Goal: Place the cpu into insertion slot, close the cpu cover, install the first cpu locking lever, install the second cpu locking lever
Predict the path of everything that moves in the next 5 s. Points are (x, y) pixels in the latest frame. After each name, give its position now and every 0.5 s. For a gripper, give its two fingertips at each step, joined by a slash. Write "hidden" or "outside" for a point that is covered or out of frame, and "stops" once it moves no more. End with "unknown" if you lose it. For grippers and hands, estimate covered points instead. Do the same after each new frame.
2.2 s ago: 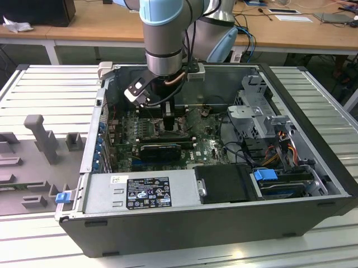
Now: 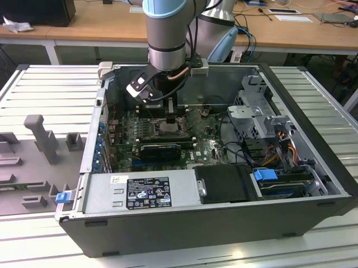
gripper: (171, 123)/(171, 123) (171, 123)/(171, 123) (171, 123)/(171, 123) (171, 122)/(171, 122) (172, 122)/(172, 121) (172, 121)/(172, 120) (172, 120)/(172, 120) (172, 119)/(172, 118) (172, 118)/(172, 118) stops

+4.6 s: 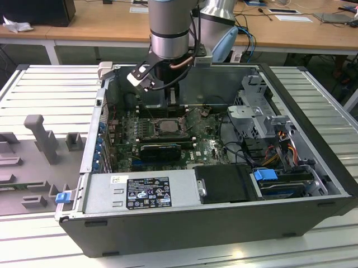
gripper: (172, 116)/(172, 116) (172, 115)/(172, 114) (174, 114)/(174, 114) (176, 114)/(176, 114) (178, 114)/(178, 114) (181, 113)/(181, 112) (183, 112)/(182, 112) (184, 112)/(184, 112) (185, 112)/(185, 112) (188, 112)/(188, 112) (190, 111)/(190, 111)

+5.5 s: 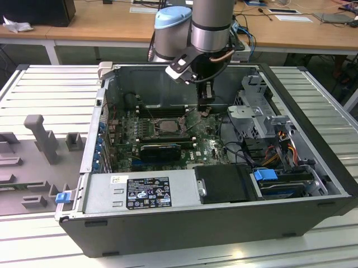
gripper: (201, 111)/(201, 111) (206, 112)/(206, 112) (208, 115)/(208, 115) (206, 117)/(206, 117) (205, 117)/(205, 117) (204, 117)/(204, 117) (203, 117)/(203, 117) stops

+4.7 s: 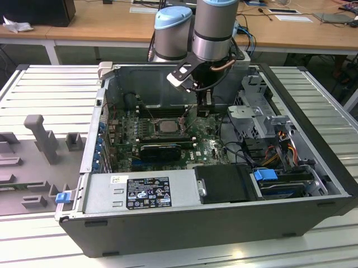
metal CPU cover: (189, 118) (188, 117) (188, 117) (187, 117) (185, 117) (184, 117) (184, 116) (183, 116) (182, 116) (181, 116) (175, 119)
gripper: (201, 117)/(201, 117) (200, 117)/(200, 117) (199, 117)/(199, 117) (198, 116)/(198, 116) (196, 116)/(196, 116) (194, 117)/(194, 116) (193, 117)/(193, 116) (191, 117)/(191, 116) (190, 117)/(190, 116) stops

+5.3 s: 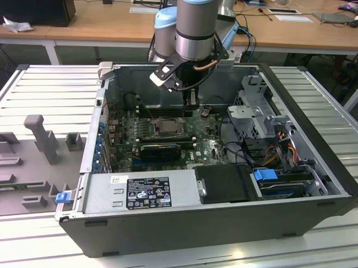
gripper: (188, 117)/(188, 116) (187, 117)/(187, 116) (186, 117)/(186, 117) (185, 117)/(185, 117) (184, 117)/(184, 117) (183, 117)/(183, 117) (181, 118)/(181, 118) (178, 119)/(178, 119) (175, 119)/(175, 119) (172, 119)/(172, 119) (170, 119)/(170, 119)

